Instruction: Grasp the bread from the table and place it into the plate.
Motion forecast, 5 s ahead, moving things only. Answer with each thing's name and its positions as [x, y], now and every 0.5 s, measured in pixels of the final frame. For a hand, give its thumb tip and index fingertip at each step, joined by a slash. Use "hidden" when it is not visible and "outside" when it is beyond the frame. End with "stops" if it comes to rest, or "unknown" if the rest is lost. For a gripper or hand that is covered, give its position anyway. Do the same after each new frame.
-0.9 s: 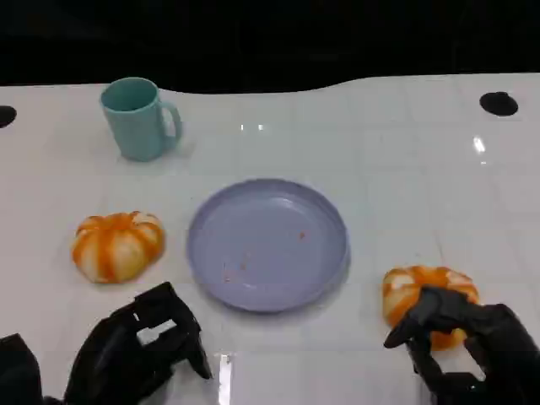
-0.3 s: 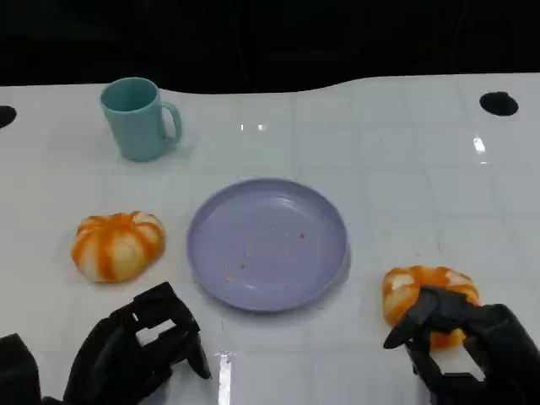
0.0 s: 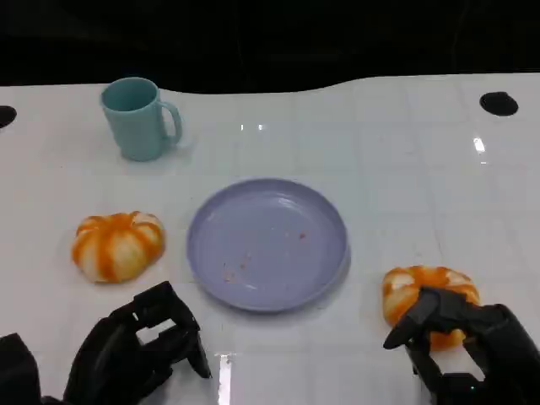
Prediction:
orange-striped bread bun: [430, 307] [430, 307] [430, 307] [430, 307] [430, 307] [426, 304] [422, 278] [406, 246] [343, 221] [282, 230] [269, 255]
hand on the left: [193, 335]/[208, 377] [194, 335]/[210, 377] [197, 336]/[213, 378] [197, 336]/[213, 378] [197, 336]/[213, 378] [198, 336]/[214, 378] [199, 336]/[215, 378] [200, 337]/[216, 379] [201, 338]/[216, 380] stops
hand on the right: [408, 341]/[385, 346] [392, 340]/[365, 323] [415, 358]/[374, 280] [429, 355]/[386, 270] [437, 350]/[394, 262] [427, 343]/[389, 263] [412, 311]/[394, 265] [396, 284]/[382, 244] [337, 260]/[323, 217] [278, 264]/[260, 227] [286, 278]/[251, 230]

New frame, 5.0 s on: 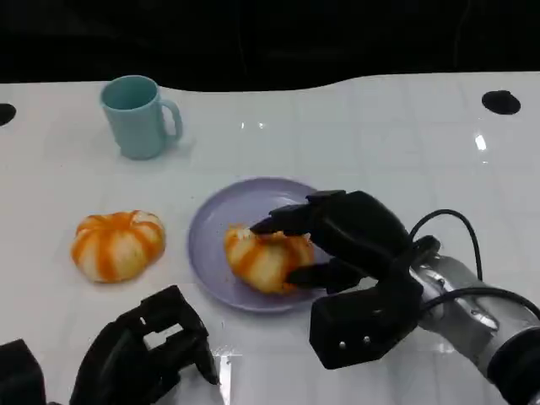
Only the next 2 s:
orange-striped bread bun: [269, 255] [265, 266] stops
hand on the right: [286, 278]/[251, 230] [294, 294]/[255, 217] [342, 323]/[304, 246] [389, 337]/[357, 308] [413, 342]/[388, 344]

